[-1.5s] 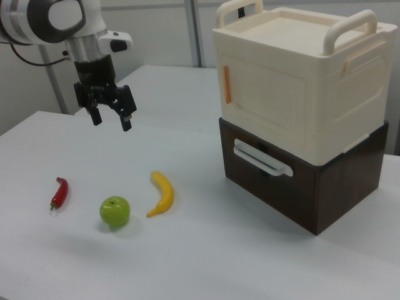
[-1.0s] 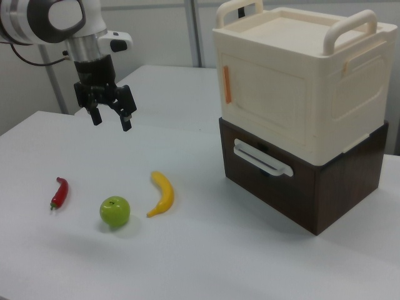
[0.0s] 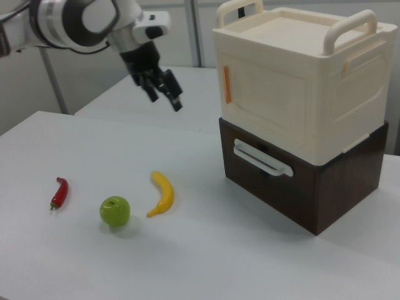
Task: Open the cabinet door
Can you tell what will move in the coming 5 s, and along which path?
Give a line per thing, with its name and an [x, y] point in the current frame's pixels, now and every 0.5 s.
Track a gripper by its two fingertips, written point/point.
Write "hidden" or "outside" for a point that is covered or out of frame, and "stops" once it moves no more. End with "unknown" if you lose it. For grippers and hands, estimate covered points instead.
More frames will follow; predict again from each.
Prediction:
cream cabinet door with copper handle: [262, 98] [262, 98] [262, 98] [262, 98] [262, 98] [262, 98] [262, 98] [259, 100] [257, 101] stops
gripper: [186, 107]/[165, 99] [224, 93]/[202, 85] [239, 89]/[217, 81] [242, 91]/[225, 86] [240, 92]/[231, 90] [235, 91]/[232, 91] [235, 91]/[232, 91] [228, 94]/[225, 94] [226, 102]/[213, 98] [219, 86]/[197, 79] [224, 43]/[200, 36]

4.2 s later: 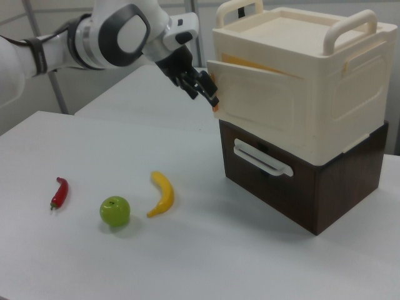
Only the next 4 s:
cream cabinet door with copper handle: [256, 102] [255, 102] [253, 103] [250, 106] [249, 110] [248, 118] [247, 125] [250, 129] [253, 133]
gripper: [223, 101]/[205, 96] [219, 69]/[197, 63] [228, 41]/[204, 35] [232, 56]/[209, 49] [224, 76]/[200, 71] [208, 102]/[181, 101] [193, 110]/[163, 108] [165, 116]/[137, 111] [124, 132]/[98, 128]

